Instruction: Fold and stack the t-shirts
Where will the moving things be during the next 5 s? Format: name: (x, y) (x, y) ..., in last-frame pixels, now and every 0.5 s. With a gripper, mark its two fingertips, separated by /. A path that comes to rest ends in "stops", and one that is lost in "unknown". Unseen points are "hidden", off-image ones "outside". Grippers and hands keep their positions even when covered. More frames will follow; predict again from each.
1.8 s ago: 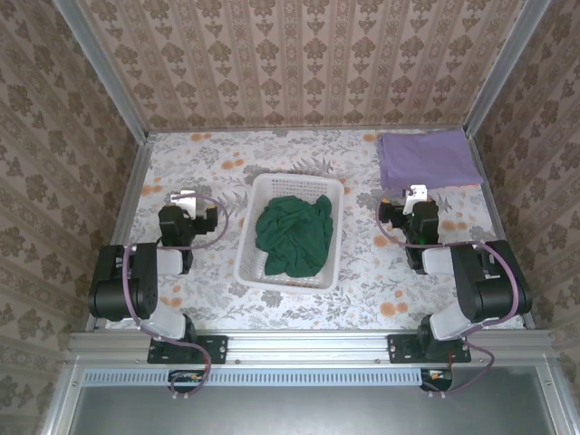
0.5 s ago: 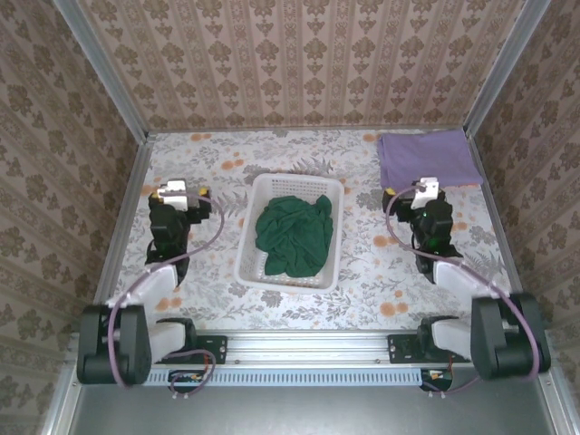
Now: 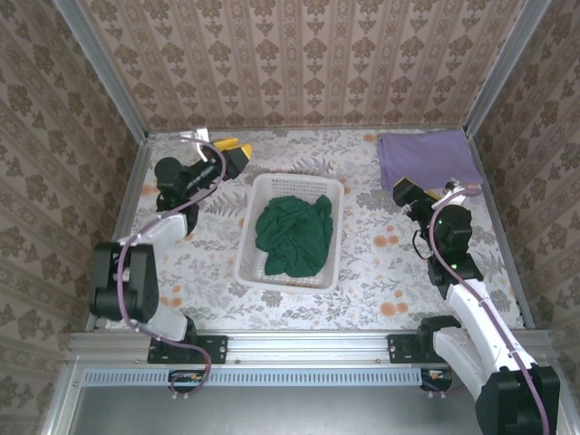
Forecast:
white plastic basket: (290, 233) (290, 233) (290, 233) (284, 229) (242, 204) (196, 180) (192, 179) stops
green t-shirt: (295, 235) (295, 235) (295, 235) (289, 231) (247, 208) (200, 187) (197, 186) (194, 185) (197, 164) (250, 137) (319, 154)
robot's left gripper: (236, 141)/(249, 146) (245, 151)/(273, 160) (242, 189)/(267, 187) (242, 206)/(251, 207) (196, 170)/(197, 170) (144, 159)/(155, 160) (154, 134)/(188, 133) (177, 186)/(203, 181) (189, 170)/(189, 170) (237, 73)/(237, 73) (273, 116)/(283, 118)
robot's right gripper: (403, 179)/(426, 193) (386, 206)/(408, 221) (377, 207)/(401, 220) (376, 208)/(401, 221) (375, 208)/(400, 221) (372, 211)/(397, 224) (371, 211)/(396, 224) (368, 212)/(393, 225) (368, 211)/(393, 224) (367, 212)/(392, 224) (370, 208)/(395, 220)

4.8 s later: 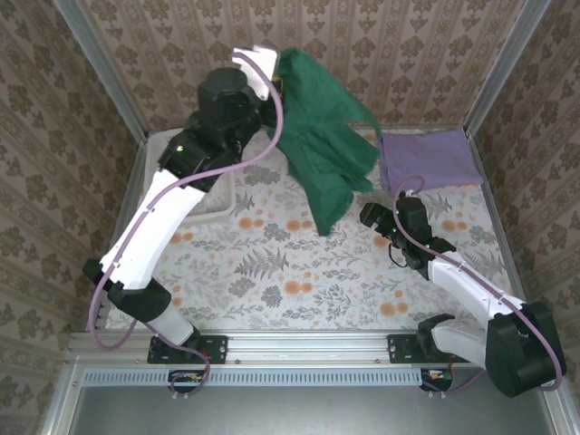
white plastic basket: (189, 176) (189, 176) (187, 175) (173, 168) (147, 163) (151, 161) stops
green t-shirt: (323, 138) (313, 178) (304, 209) stops
robot's left gripper: (273, 79)/(273, 79) (247, 159)/(276, 161) (218, 186)/(244, 187) (210, 183)/(214, 184) (184, 178)/(188, 178) (179, 160)/(203, 167) (252, 162)/(280, 169) (289, 255)/(308, 254) (294, 262)/(309, 263) (296, 262)/(296, 262) (289, 250)/(289, 250)
robot's right gripper: (367, 210)/(392, 222) (372, 207)/(398, 220) (371, 209)/(396, 222) (369, 210)/(394, 222) (369, 210)/(394, 222) (369, 210)/(394, 222) (368, 210)/(389, 221) (339, 232)/(354, 237) (336, 247)/(348, 250) (344, 251)/(346, 252) (344, 246)/(345, 246)

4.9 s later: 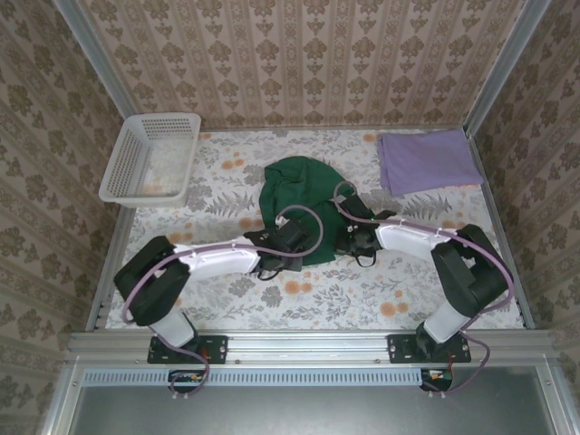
green t-shirt: (304, 209) (305, 212) (306, 216) (311, 210) (324, 192) (291, 219) (283, 220) (283, 219) (283, 219) (294, 216) (313, 211)
robot's left gripper: (291, 256)/(291, 256) (265, 221)/(265, 221) (224, 167)/(224, 167) (220, 146)/(220, 146) (216, 116)/(216, 116) (176, 140)/(184, 134) (212, 163)/(241, 153) (275, 196)/(296, 196) (283, 201)/(301, 201) (292, 196)/(292, 196) (260, 131)/(260, 131)
robot's right gripper: (343, 249)/(344, 249) (356, 220)/(357, 220) (393, 176)/(393, 177) (409, 162)/(410, 162) (455, 121)/(456, 121) (354, 88)/(355, 88) (318, 142)/(340, 145) (380, 226)/(395, 236) (375, 232)/(383, 238) (379, 228)/(380, 228) (401, 185)/(401, 185)

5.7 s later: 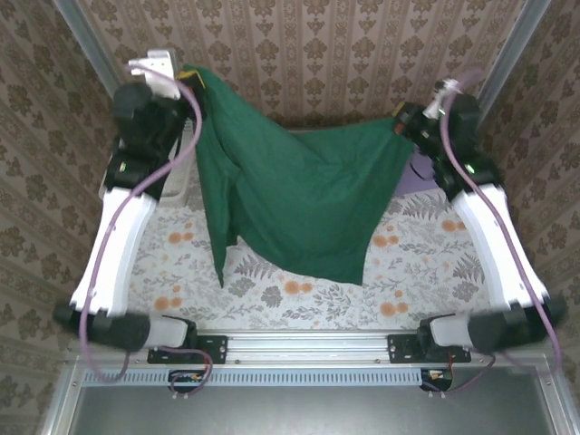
green t-shirt: (295, 184) (283, 197) (283, 200) (283, 200) (283, 200) (283, 200) (283, 200) (283, 199) (284, 193) (294, 185) (310, 176)
robot's left gripper: (192, 74)/(195, 74) (188, 134)/(220, 125) (217, 238)/(240, 237) (208, 276)/(226, 273) (209, 278)/(224, 275) (205, 279)/(222, 275) (209, 277)/(225, 272) (215, 279)/(226, 276) (223, 271)/(223, 271) (212, 160)/(212, 160) (223, 199)/(223, 199)
robot's right gripper: (401, 109)/(401, 110) (359, 142)/(381, 151) (362, 262)/(375, 268) (346, 270)/(357, 275) (345, 274)/(354, 277) (344, 277)/(353, 280) (351, 276)/(352, 276) (352, 276)/(352, 276) (357, 267)/(357, 267) (393, 172)/(394, 173) (415, 182)/(415, 183)

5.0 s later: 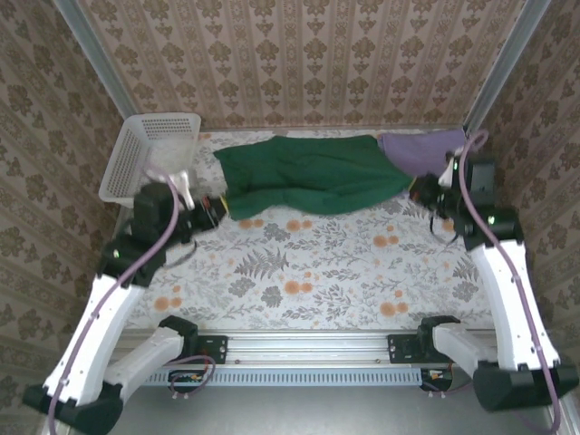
green t-shirt: (310, 176) (308, 190) (305, 204) (304, 215) stops
robot's left gripper: (223, 203)/(224, 203) (207, 267)/(226, 258) (220, 214)/(236, 205) (244, 201)/(257, 196) (249, 211)/(249, 211) (223, 209)/(224, 209) (239, 210)/(254, 205) (250, 210)/(255, 209) (250, 206)/(250, 206) (244, 208)/(262, 204) (250, 213)/(261, 211)
robot's right gripper: (414, 185)/(415, 186) (401, 268)/(402, 268) (399, 255)/(399, 256) stops

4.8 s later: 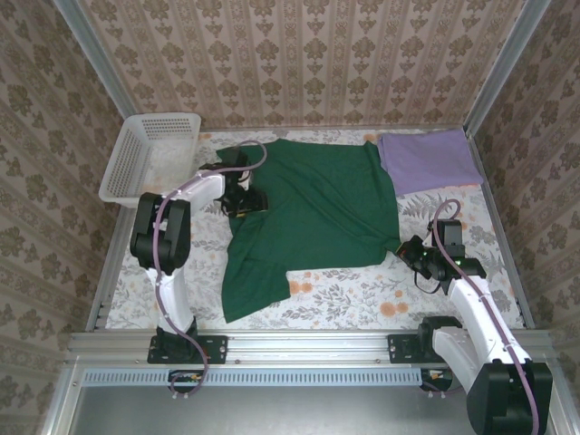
green t-shirt: (304, 215) (304, 215) (304, 215) (301, 216) (287, 231) (286, 231) (286, 228) (286, 220) stops
robot's left gripper: (245, 214)/(263, 210) (251, 214)/(264, 211) (260, 213)/(260, 213) (217, 220)/(217, 220) (180, 256)/(192, 247) (216, 202)/(232, 195) (232, 179)/(246, 174) (230, 158)/(245, 152) (223, 162)/(247, 154) (236, 264)/(251, 263) (235, 313)/(250, 312)
robot's right gripper: (400, 251)/(400, 251) (400, 252)/(400, 252) (400, 252)/(400, 252) (403, 247)/(403, 248) (404, 245)/(404, 246) (405, 246)/(406, 247) (411, 244)/(412, 244) (404, 257)/(405, 257) (404, 263)/(412, 270) (399, 261)/(408, 270) (399, 264)/(407, 273)

